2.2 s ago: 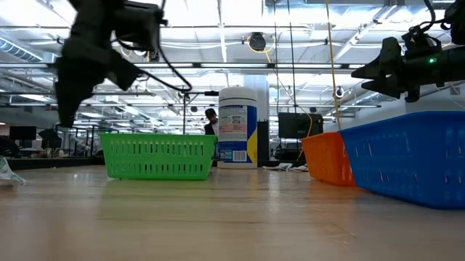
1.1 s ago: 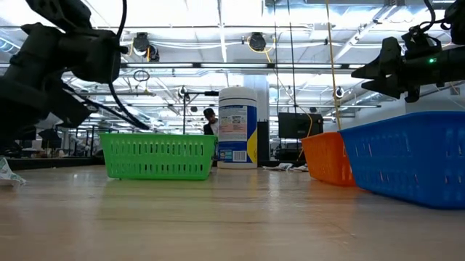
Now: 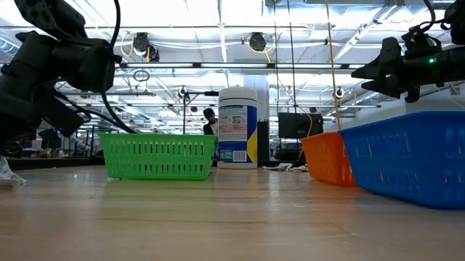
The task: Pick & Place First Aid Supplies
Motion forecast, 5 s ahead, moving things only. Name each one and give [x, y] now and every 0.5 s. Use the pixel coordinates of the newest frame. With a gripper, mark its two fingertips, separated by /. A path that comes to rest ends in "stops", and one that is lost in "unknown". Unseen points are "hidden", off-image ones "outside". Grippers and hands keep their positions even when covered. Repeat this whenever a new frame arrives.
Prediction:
small white packet: hidden [12, 136] [66, 123] [140, 115] [168, 124] [181, 133] hidden hidden hidden hidden hidden
robot's left gripper: outside [20, 140]/[20, 140] [74, 127]/[75, 127] [154, 118]/[154, 118] [180, 129]/[180, 129] [188, 136]/[192, 136] [175, 125]/[190, 122] [137, 123]/[155, 122] [52, 128]/[70, 131] outside/[6, 149] outside

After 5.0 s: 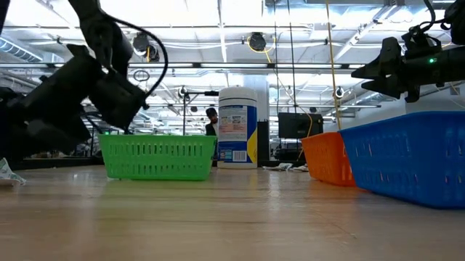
thin wrapped bandage: hidden hidden hidden hidden hidden [10, 155] [25, 136] [89, 117] [149, 119] [173, 132] hidden
robot's left gripper: outside outside outside/[13, 174] outside outside [9, 173]/[9, 173] [29, 132]/[29, 132] [97, 117]/[97, 117] [163, 109]/[163, 109] [183, 133]/[183, 133] [176, 132]/[180, 132]

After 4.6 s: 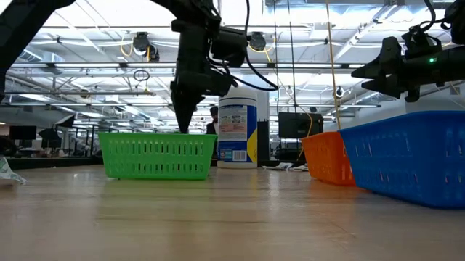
white and green packet: [6, 173] [6, 173] [6, 173] [6, 173] [6, 173] [6, 173] [6, 173] [6, 172] [6, 173] [17, 166] [46, 110]
robot's left gripper: [182, 133]/[183, 133] [173, 132]/[179, 132] [166, 122]/[178, 119] [141, 106]/[160, 100] [91, 95]/[97, 80] [67, 87]/[36, 64] [55, 108]/outside [46, 175]/outside [42, 185]/outside [19, 177]/[17, 177] [50, 97]/[50, 97]

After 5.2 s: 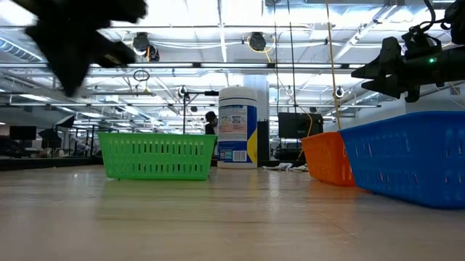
white and green packet: [62, 91] [146, 102] [166, 153] [169, 159] hidden hidden hidden hidden hidden hidden hidden
robot's left gripper: [80, 95]/[80, 95] [160, 106]/[160, 106] [172, 155]/[172, 155] [175, 152]/[175, 151] [166, 141]/[177, 136] [166, 114]/[169, 104] [117, 103]/[94, 87] [15, 117]/outside outside outside outside

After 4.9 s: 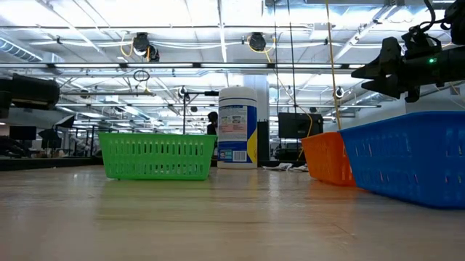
large gauze packet: hidden hidden hidden [4, 71] [35, 85] [96, 107] [163, 128] hidden hidden hidden hidden
robot's left gripper: outside outside outside outside [42, 95]/[42, 95] [135, 109]/[135, 109] [178, 136]/[178, 136] [176, 149]/[177, 148] [165, 121]/[163, 111] [114, 118]/[91, 105] [27, 124]/outside

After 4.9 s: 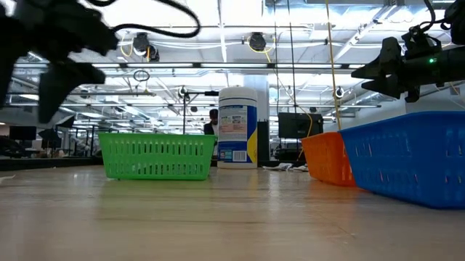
flat white packet: hidden hidden hidden hidden [4, 133] [45, 123] [116, 128] [160, 140] hidden hidden hidden
white paper sachet: [2, 179] [2, 179] [6, 180] [12, 179] stops
robot's left gripper: [42, 122]/outside outside outside outside outside outside [132, 117]/[132, 116] [156, 146]/[156, 146] [154, 133]/[155, 124] [95, 126]/[92, 109] [12, 154]/outside

